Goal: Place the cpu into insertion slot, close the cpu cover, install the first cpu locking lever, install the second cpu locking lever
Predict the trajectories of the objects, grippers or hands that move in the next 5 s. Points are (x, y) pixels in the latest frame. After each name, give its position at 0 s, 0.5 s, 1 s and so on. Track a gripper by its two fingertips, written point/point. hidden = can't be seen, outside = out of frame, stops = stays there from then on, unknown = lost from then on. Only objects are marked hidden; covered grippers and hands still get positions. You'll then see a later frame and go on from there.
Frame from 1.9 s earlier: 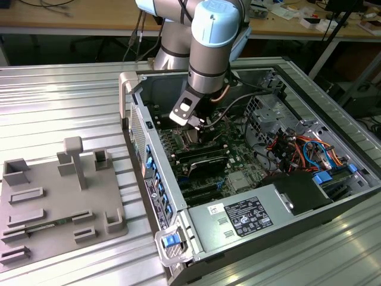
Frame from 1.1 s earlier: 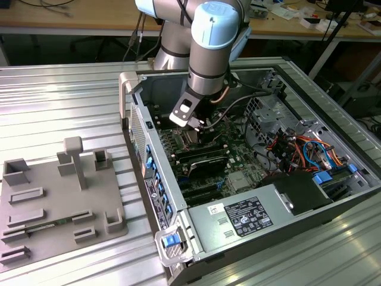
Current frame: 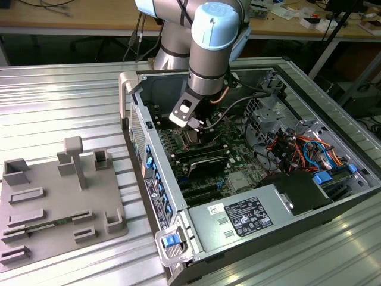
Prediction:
gripper: (202, 141)/(194, 126) (203, 141)/(194, 125) (203, 139)/(195, 123) (204, 137)/(195, 121) (202, 134)/(197, 125) (200, 129)/(199, 128) (200, 127)/(200, 127) stops

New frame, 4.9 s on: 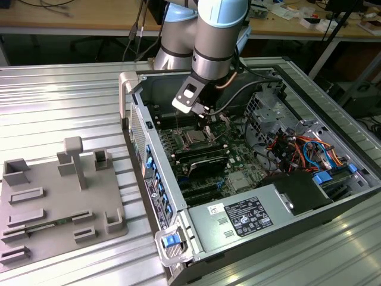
gripper: (200, 125)/(200, 125) (202, 125)/(202, 124) (207, 124)/(207, 124) (207, 123)/(207, 122) (208, 120)/(208, 120) (212, 119)/(212, 119) (215, 119)/(215, 119) (216, 116)/(216, 116) stops

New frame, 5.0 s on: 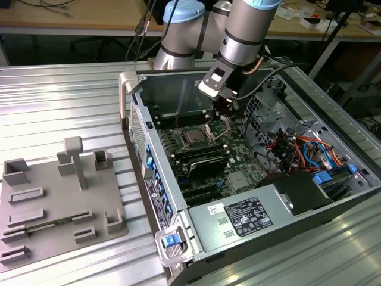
gripper: (217, 115)/(217, 115) (219, 115)/(219, 114) (222, 114)/(222, 114) (229, 112)/(229, 112) (235, 111)/(235, 111) (237, 113)/(237, 113) (235, 116)/(235, 115) (233, 116)/(233, 116) (233, 116)/(232, 116) (232, 116)/(232, 116) (229, 117)/(229, 117)

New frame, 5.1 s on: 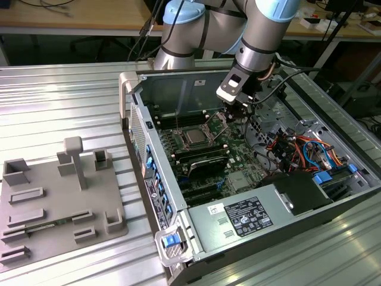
metal CPU cover frame: (215, 126) (215, 125) (214, 125) (212, 125) (209, 124) (203, 129) (196, 136) stops
gripper: (229, 117)/(229, 117) (227, 117)/(227, 117) (225, 118)/(225, 118) (221, 118)/(221, 118) (219, 119)/(219, 119) (215, 120)/(215, 119) (215, 120)/(215, 119) (212, 120)/(212, 120) (204, 122)/(204, 122) (199, 125)/(199, 124) (194, 127)/(194, 127)

